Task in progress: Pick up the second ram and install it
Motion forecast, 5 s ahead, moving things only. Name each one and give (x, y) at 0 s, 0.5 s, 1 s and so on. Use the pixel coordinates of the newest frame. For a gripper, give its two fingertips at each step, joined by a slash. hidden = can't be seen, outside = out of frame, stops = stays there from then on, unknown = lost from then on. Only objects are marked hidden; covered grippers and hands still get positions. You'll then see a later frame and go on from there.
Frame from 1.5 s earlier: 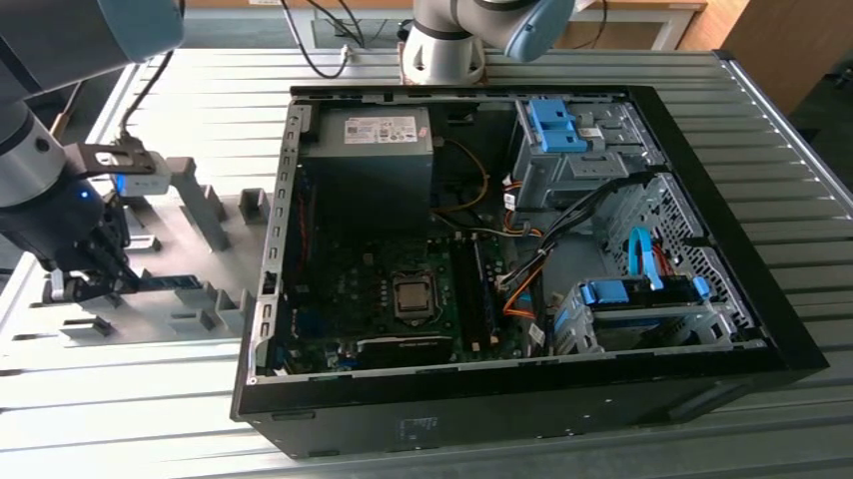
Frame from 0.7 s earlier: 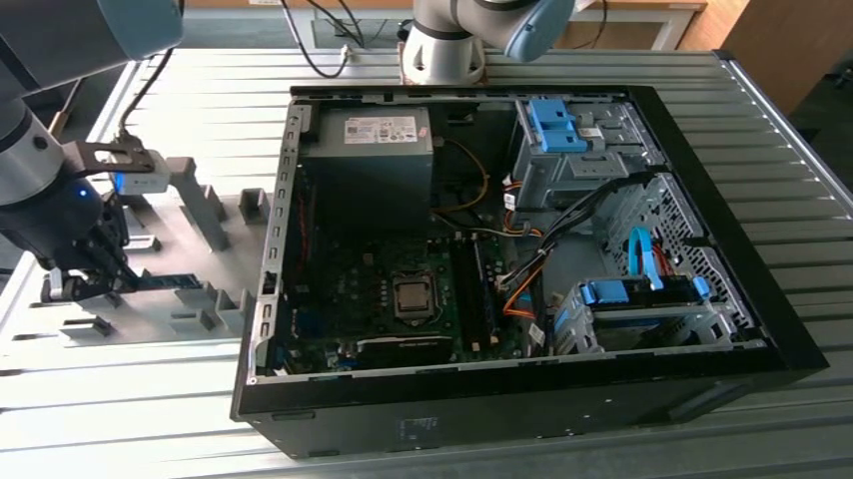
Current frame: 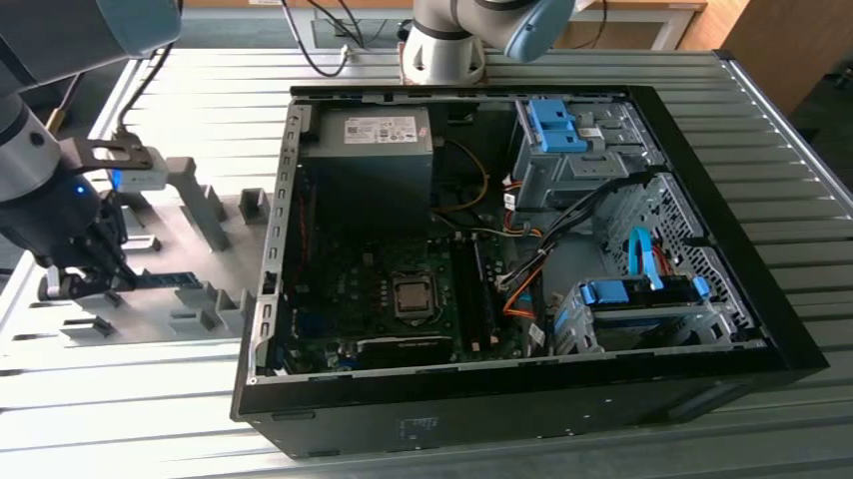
green RAM stick: (135, 282) (134, 281) (133, 280) (132, 278) (129, 275) (128, 274) (125, 272) (123, 269) stops
gripper: (126, 285)/(125, 288) (125, 284)/(124, 287) (124, 283)/(123, 286) (122, 281)/(121, 284) (120, 279)/(119, 282) (119, 278)/(118, 281) (116, 275)/(115, 278) stops

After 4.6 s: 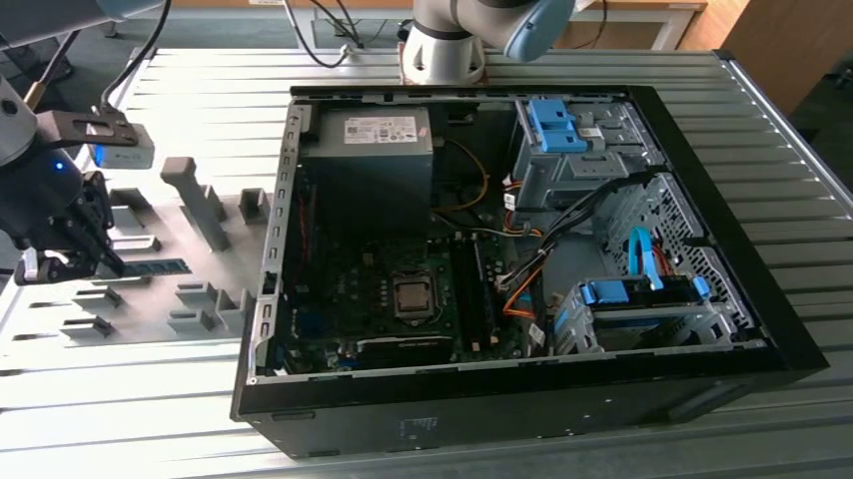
green RAM stick: (123, 269) (120, 266) (117, 263) (114, 260) (112, 257) stops
gripper: (113, 272)/(112, 275) (113, 272)/(112, 275) (113, 272)/(111, 275) (107, 266)/(106, 270) (101, 260)/(100, 263) stops

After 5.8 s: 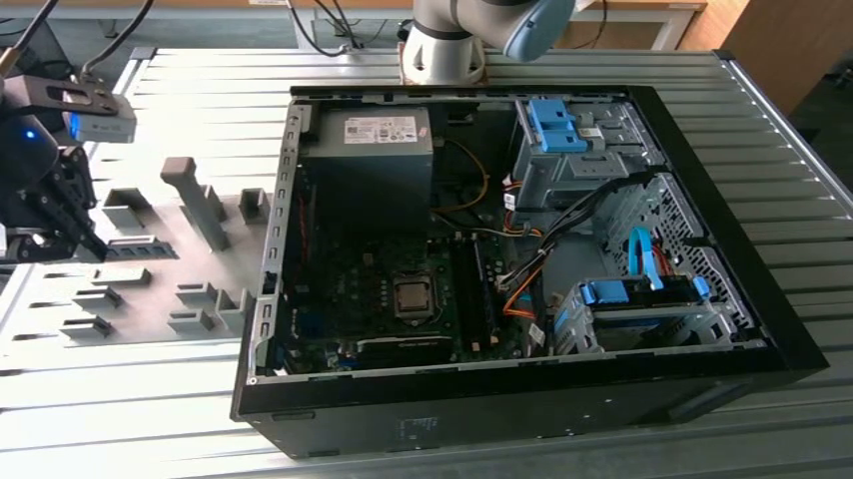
green RAM stick: (107, 253) (106, 252) (105, 251) (103, 250) (102, 248) (101, 247) (99, 245) (98, 244) (96, 242) stops
gripper: (97, 256)/(95, 260) (96, 256)/(94, 259) (95, 255)/(94, 258) (94, 254)/(93, 258) (93, 253)/(92, 257) (91, 251)/(90, 254) (90, 250)/(88, 253) (88, 248)/(87, 251) (87, 247)/(85, 250) stops

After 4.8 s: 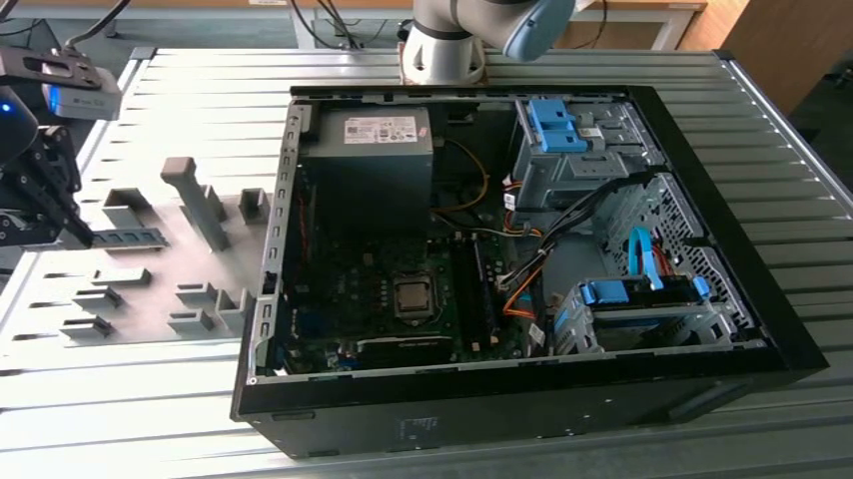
green RAM stick: (92, 239) (89, 237) (87, 235) (86, 233) (84, 232) (83, 230) (81, 229) (79, 226) (75, 223) (71, 219) (67, 215)
gripper: (83, 243)/(82, 246) (81, 241)/(80, 245) (79, 238)/(77, 242) (77, 237)/(76, 241) (77, 237)/(76, 240) (77, 237)/(75, 240) (74, 234)/(72, 237) (71, 231)/(69, 234) (68, 228)/(67, 231) (64, 224)/(63, 228) (60, 220)/(59, 223)

